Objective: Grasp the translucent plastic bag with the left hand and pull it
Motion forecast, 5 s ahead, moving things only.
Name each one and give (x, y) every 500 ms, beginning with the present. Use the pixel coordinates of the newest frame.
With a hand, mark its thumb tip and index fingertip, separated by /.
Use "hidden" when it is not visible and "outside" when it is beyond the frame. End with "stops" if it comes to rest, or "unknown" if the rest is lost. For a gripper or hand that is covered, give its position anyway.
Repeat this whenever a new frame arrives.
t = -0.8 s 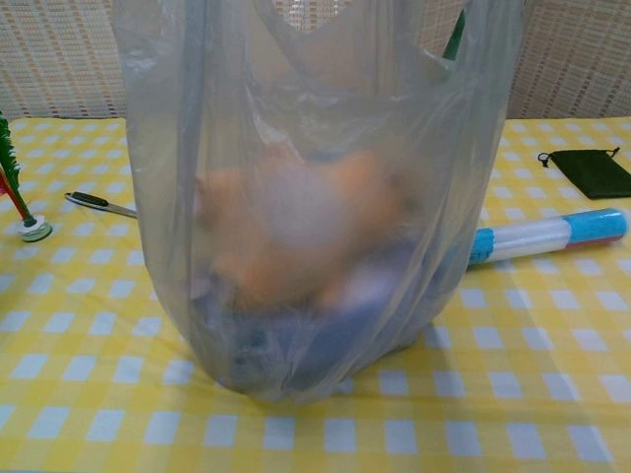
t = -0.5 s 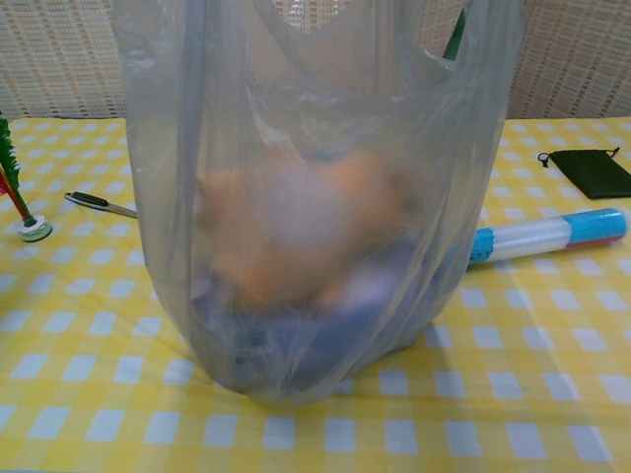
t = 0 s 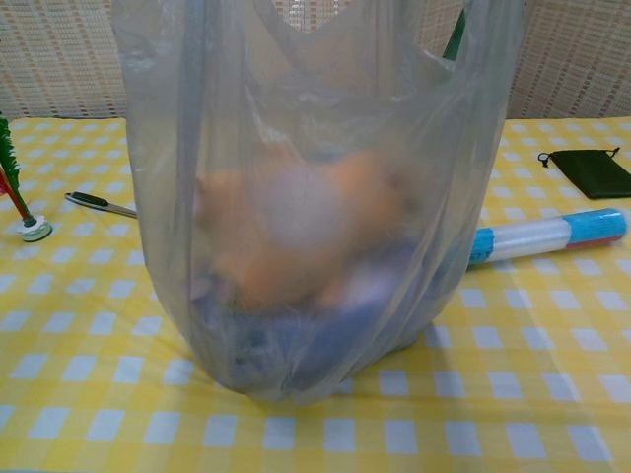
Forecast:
translucent plastic bag with contents: (314, 187) (314, 187) (312, 187) (312, 187) (314, 187) (317, 192) (314, 192) (309, 191) (309, 193) (307, 197) (310, 204)
black robot hand: outside outside outside outside (158, 0)/(262, 0) (195, 0)/(300, 0) (181, 0)/(284, 0) (152, 0)/(254, 0) (179, 0)/(284, 0) (212, 0)/(319, 0) (247, 0)/(360, 0)

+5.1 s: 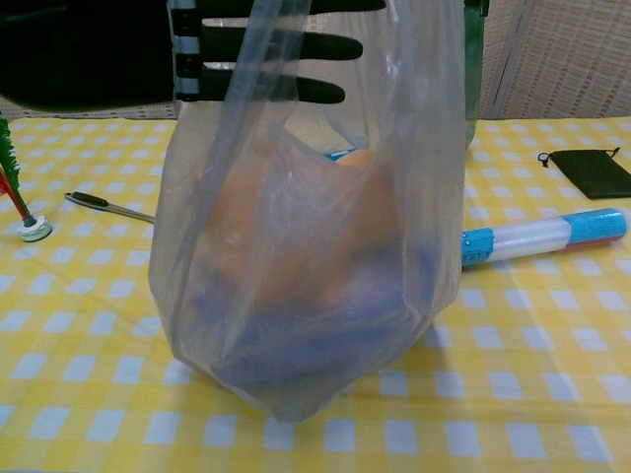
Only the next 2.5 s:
translucent plastic bag with contents: (312, 205) (323, 205) (340, 205) (340, 198) (326, 189) (304, 173)
black robot hand: (256, 0)/(371, 0) (340, 0)/(458, 0) (442, 0)/(576, 0) outside outside outside

